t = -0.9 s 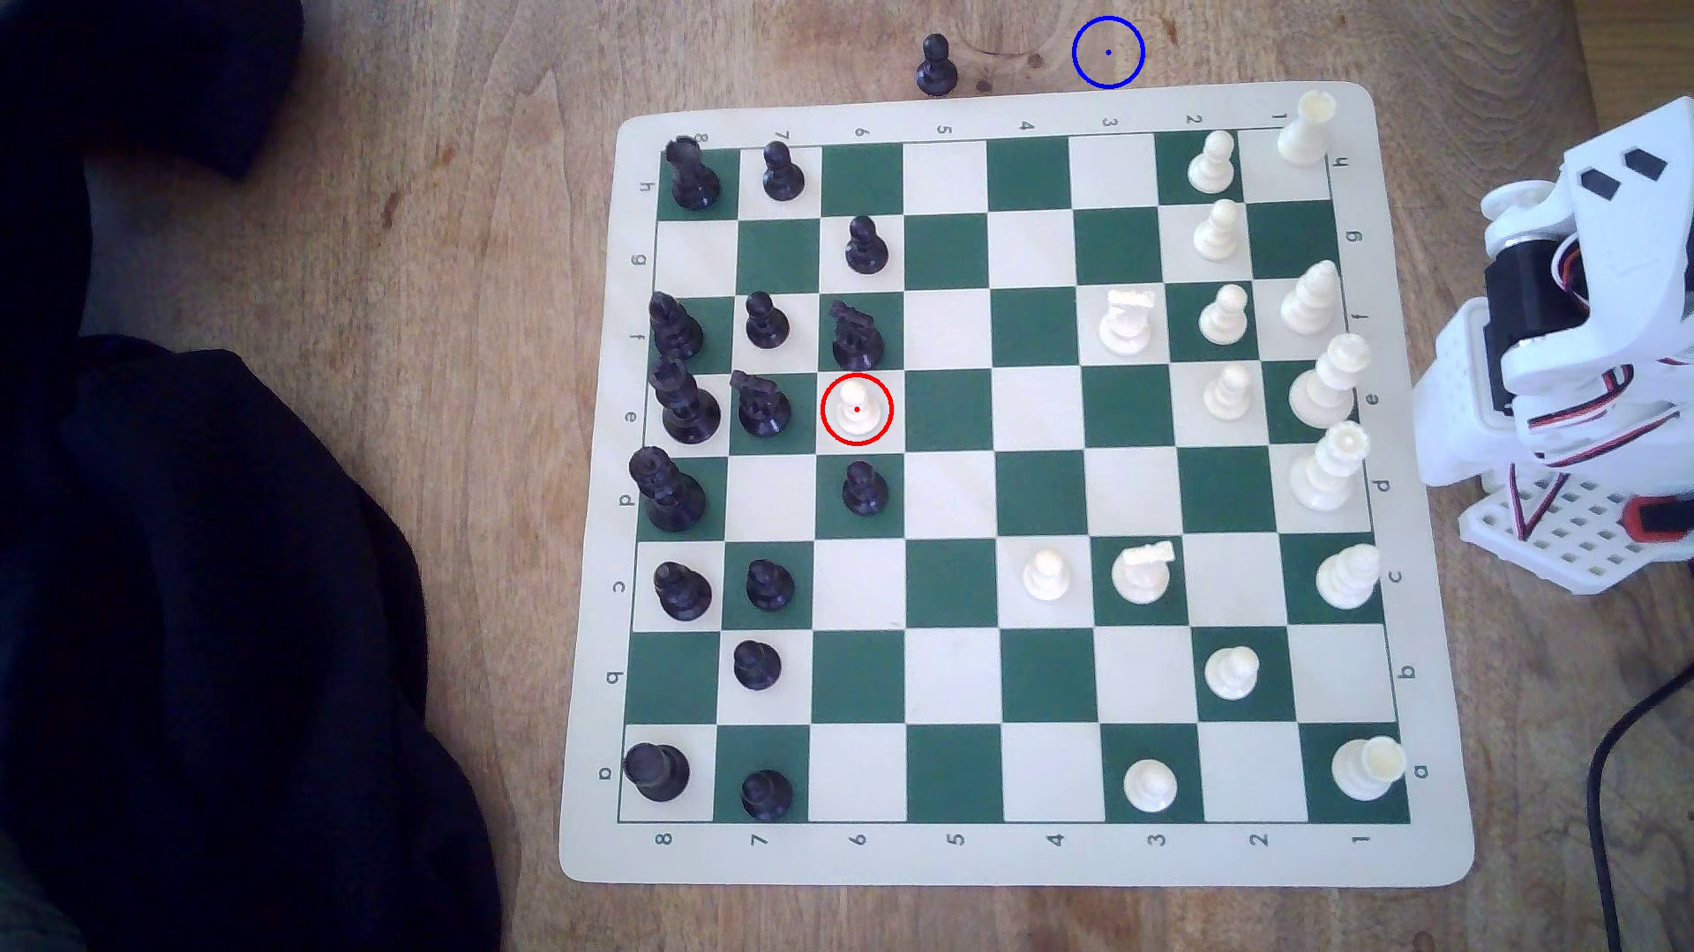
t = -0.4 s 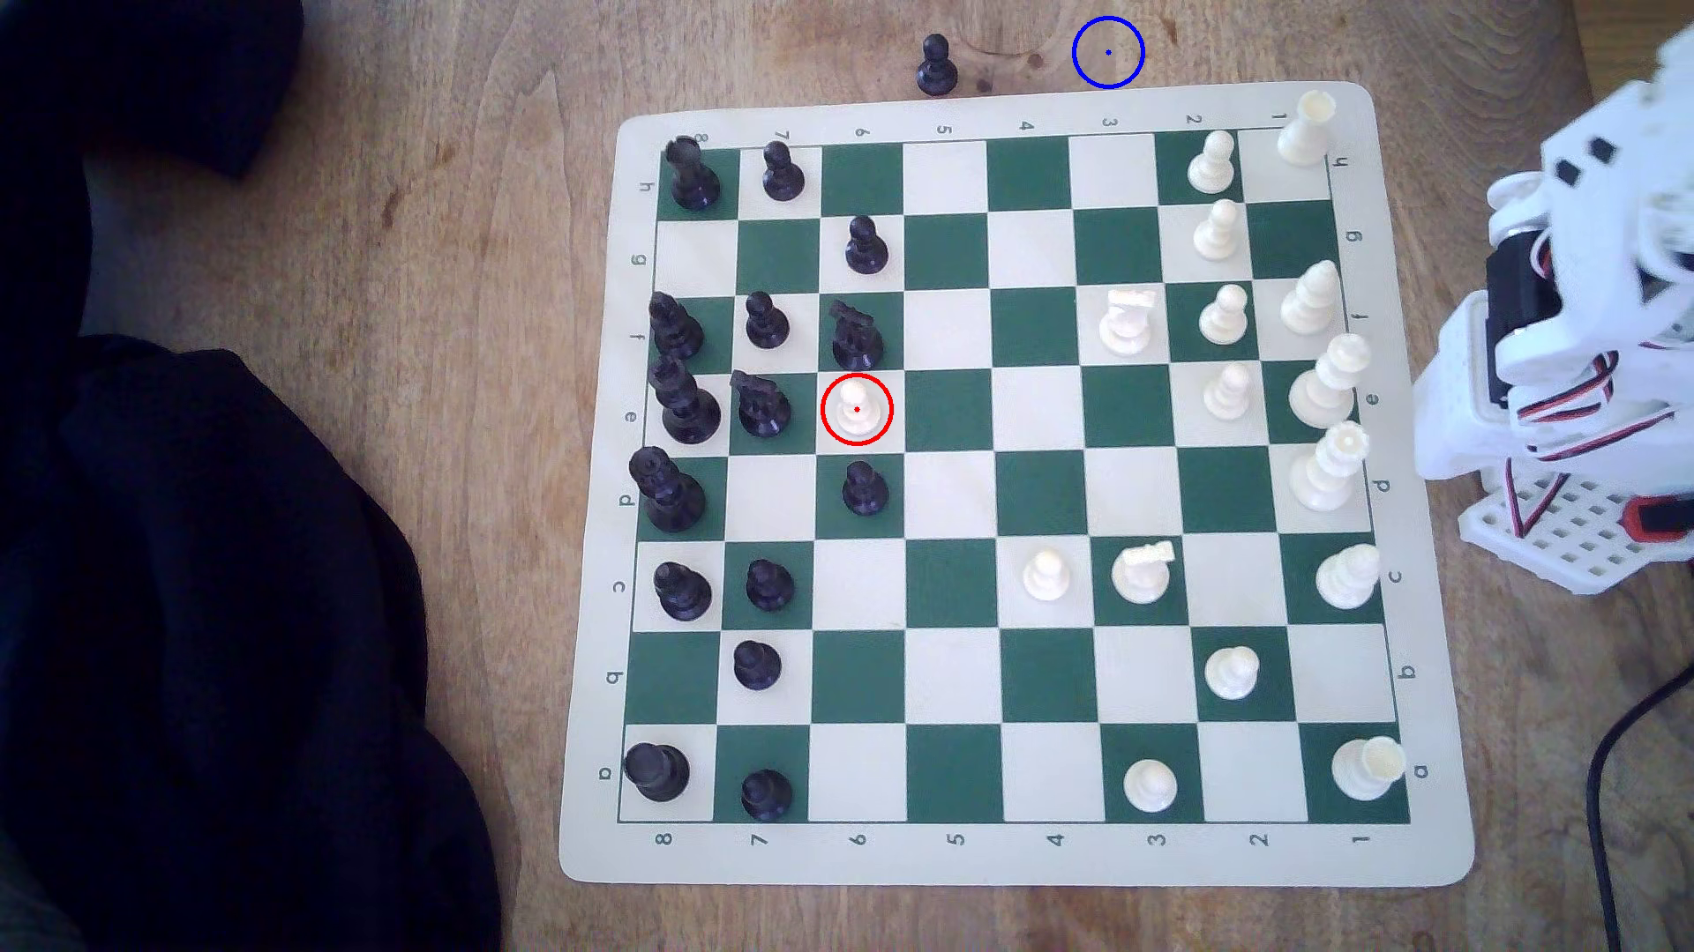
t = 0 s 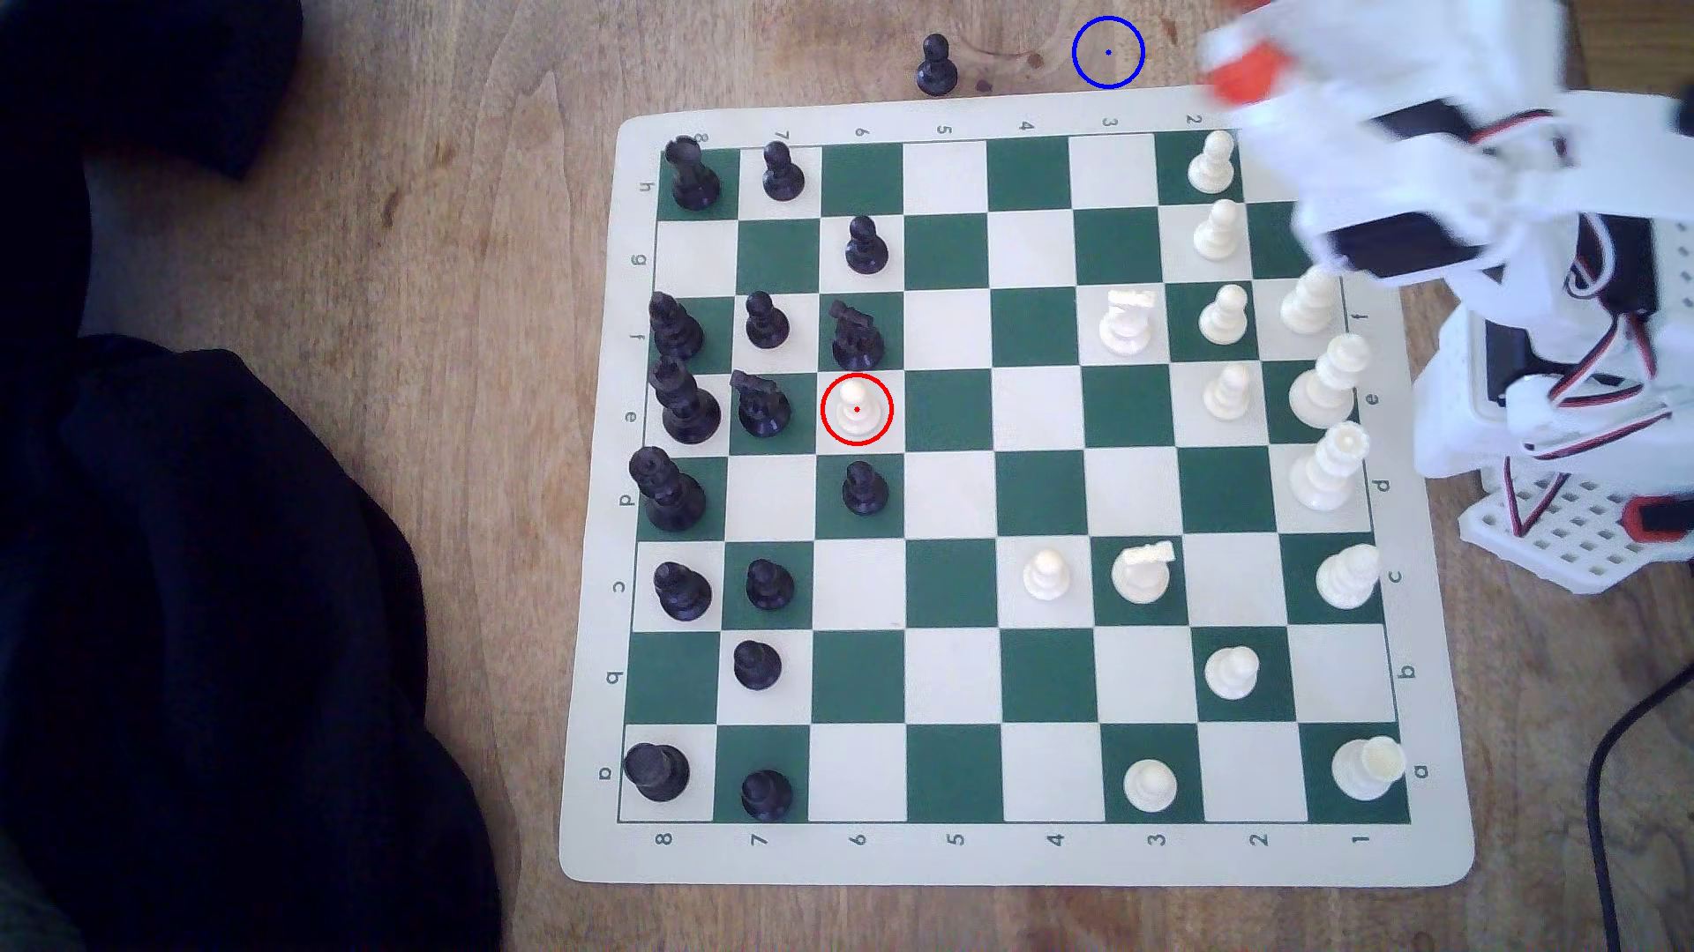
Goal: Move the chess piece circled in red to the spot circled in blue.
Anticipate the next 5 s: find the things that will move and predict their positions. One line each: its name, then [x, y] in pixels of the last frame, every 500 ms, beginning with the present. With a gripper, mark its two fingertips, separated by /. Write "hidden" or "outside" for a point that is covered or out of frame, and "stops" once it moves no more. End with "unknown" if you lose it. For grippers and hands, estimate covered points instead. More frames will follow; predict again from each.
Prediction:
gripper: [1174, 44]/[1180, 13] [952, 156]/[955, 140] [953, 299]/[955, 283] [873, 343]/[878, 306] [851, 371]/[855, 332] [844, 413]/[849, 372] [841, 409]/[846, 369] [838, 411]/[843, 374] [845, 433]/[849, 396] [826, 432]/[828, 413] [840, 432]/[842, 415]

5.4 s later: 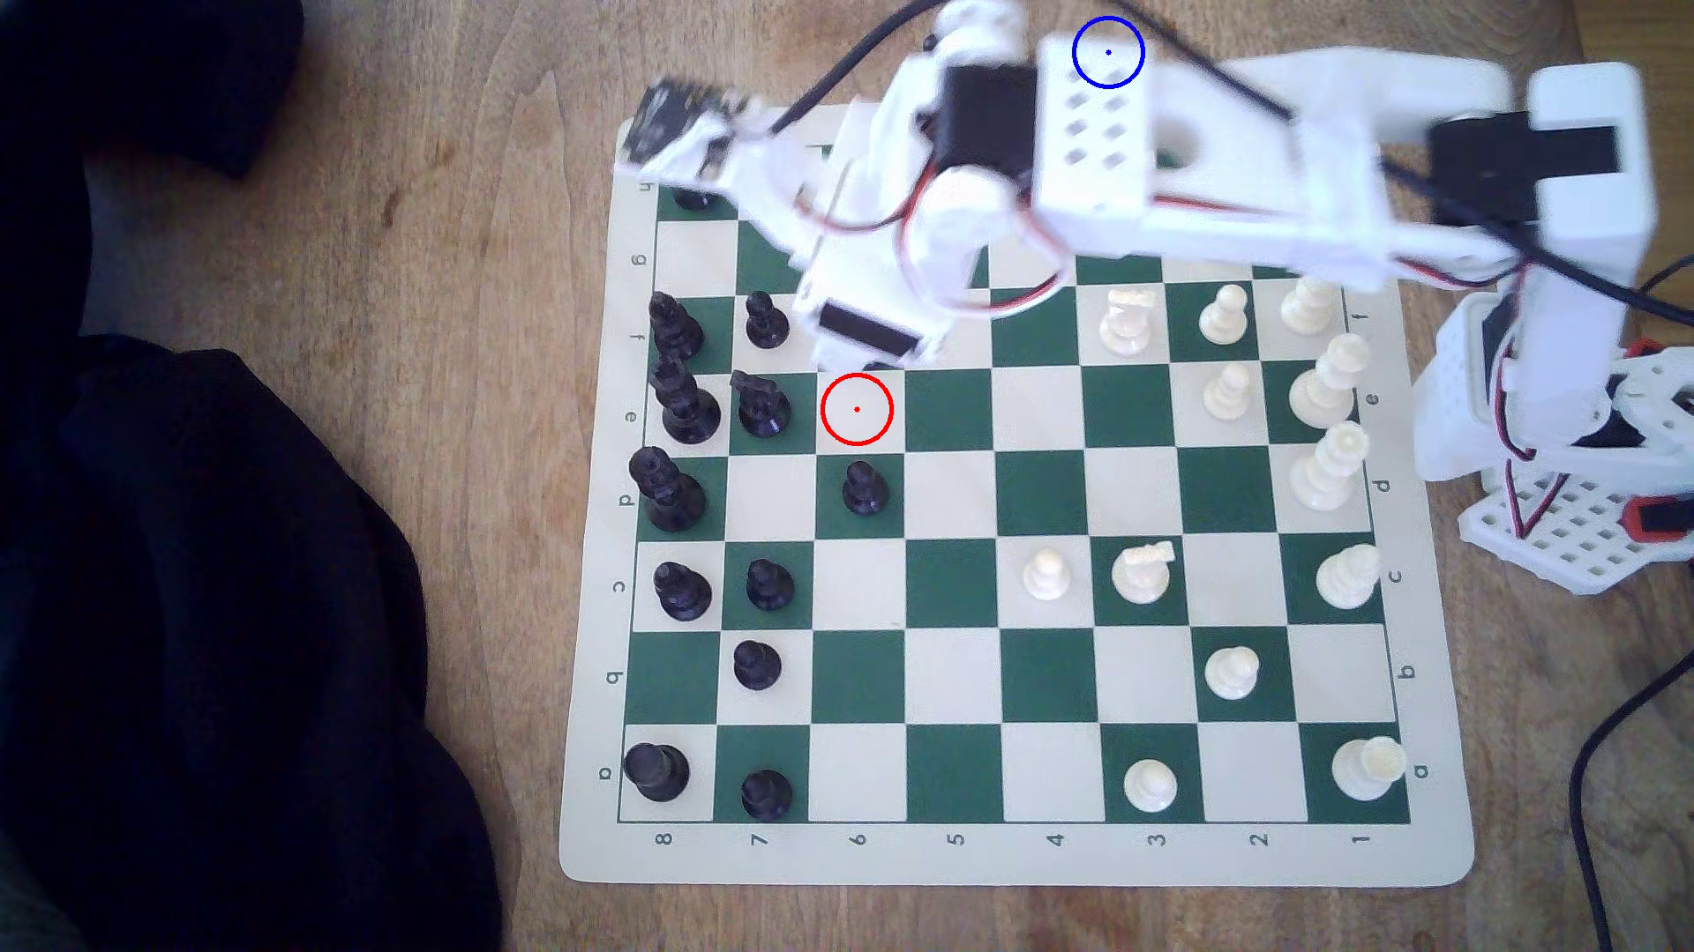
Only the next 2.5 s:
gripper: [824, 373]/[827, 355] [986, 98]/[996, 83] [1096, 30]/[1109, 19] [1086, 62]/[1098, 51] [1066, 51]/[1078, 40] [1067, 48]/[1086, 32]

